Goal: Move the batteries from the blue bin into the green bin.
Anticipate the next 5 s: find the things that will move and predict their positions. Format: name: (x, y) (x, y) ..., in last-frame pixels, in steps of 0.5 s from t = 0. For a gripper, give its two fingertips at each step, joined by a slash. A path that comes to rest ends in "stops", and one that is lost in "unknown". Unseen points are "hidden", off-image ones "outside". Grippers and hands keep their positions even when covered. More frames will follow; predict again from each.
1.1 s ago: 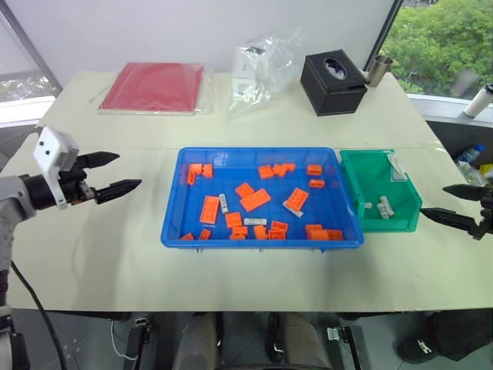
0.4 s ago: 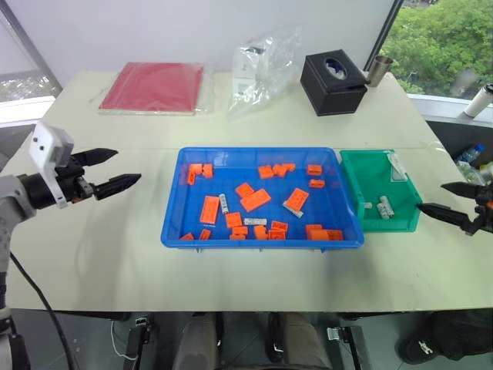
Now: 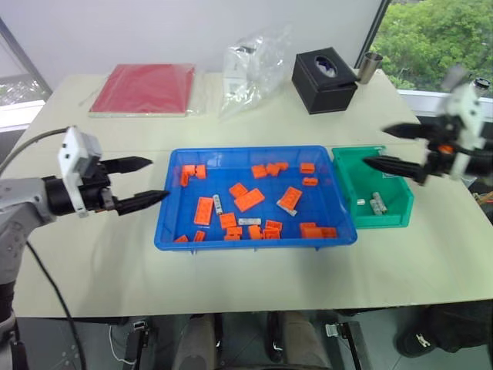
white battery: (217, 204) (220, 203) (219, 206) (216, 211) (262, 177) (332, 158) (367, 194) (367, 210) hidden hidden (371, 209)
white battery: (250, 221) (253, 221) (250, 221) (256, 219) (261, 218) (261, 218) (261, 218) (261, 217) (260, 214) (318, 207) (375, 199)
long orange brick: (203, 211) (206, 211) (204, 211) (196, 214) (192, 218) stops
medium orange brick: (228, 220) (231, 220) (230, 221) (239, 225) (244, 225) stops
small orange brick: (273, 226) (277, 227) (274, 226) (276, 226) (278, 227) (278, 226) (277, 226) (280, 226) (284, 224) stops
left gripper: (153, 162)/(170, 193) (166, 180)/(178, 213) (160, 178)/(174, 213) (165, 179)/(177, 214) (184, 182)/(194, 220) (203, 181)/(211, 219) (208, 178)/(216, 215) (208, 179)/(216, 216) (206, 181)/(216, 218) (211, 177)/(220, 214) (215, 174)/(223, 210)
right gripper: (382, 129)/(362, 160) (231, 175)/(218, 204) (220, 192)/(214, 212) (220, 205)/(216, 217) (267, 173)/(264, 181) (346, 148)/(336, 158) (351, 170)/(334, 185) (278, 189)/(270, 204) (262, 210)/(260, 218) (333, 184)/(315, 200) (390, 153)/(358, 178)

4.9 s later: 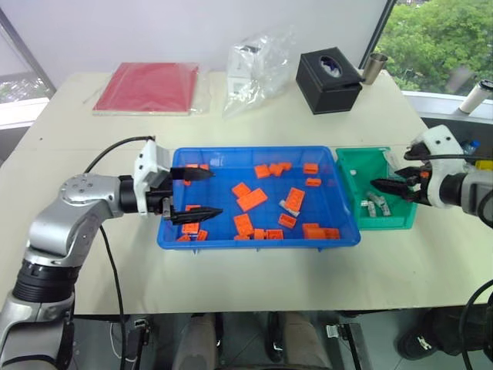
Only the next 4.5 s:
white battery: (290, 208) (290, 209) (290, 210) (288, 210) (287, 209) (288, 209) (286, 208) (288, 207) (366, 183) (381, 203)
long orange brick: (295, 200) (296, 200) (296, 200) (290, 194) (266, 182) (210, 181) stops
left gripper: (215, 174)/(223, 210) (213, 172)/(222, 208) (208, 169)/(218, 206) (205, 166)/(215, 204) (205, 164)/(216, 201) (210, 164)/(219, 201) (213, 164)/(222, 201) (215, 164)/(224, 201) (214, 165)/(224, 202) (197, 162)/(207, 197)
right gripper: (403, 157)/(370, 182) (348, 157)/(327, 187) (314, 176)/(305, 214) (297, 177)/(293, 212) (282, 177)/(286, 205) (255, 179)/(260, 190) (286, 186)/(274, 208) (286, 200)/(281, 206) (374, 155)/(357, 180) (412, 161)/(392, 184)

